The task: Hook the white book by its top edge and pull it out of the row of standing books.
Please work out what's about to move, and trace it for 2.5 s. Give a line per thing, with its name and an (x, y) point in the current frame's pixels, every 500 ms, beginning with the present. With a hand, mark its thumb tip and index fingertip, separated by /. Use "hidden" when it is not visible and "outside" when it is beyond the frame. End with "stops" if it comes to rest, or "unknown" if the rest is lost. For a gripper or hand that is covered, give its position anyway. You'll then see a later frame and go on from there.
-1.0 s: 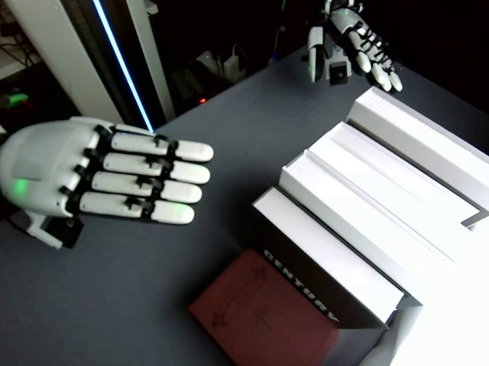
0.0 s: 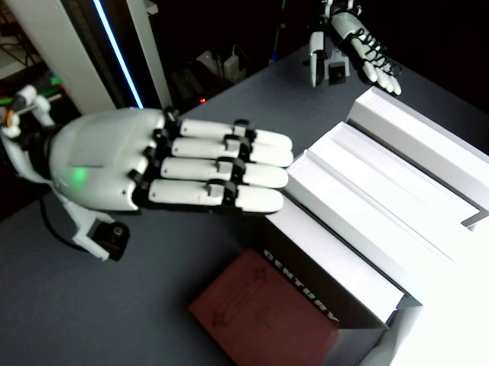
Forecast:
white book: (355, 230) (355, 230) (348, 225) (333, 220) (315, 217) (298, 214)
left robot hand: (212, 140)/(291, 143) (227, 149)/(310, 157) (227, 141)/(305, 157) (209, 130)/(276, 152) (186, 125)/(241, 150) (163, 121)/(206, 147)
right robot hand: (314, 86)/(374, 81) (312, 87)/(375, 82) (311, 85)/(375, 81) (312, 81)/(377, 80) (314, 77)/(381, 78) (316, 72)/(385, 76)

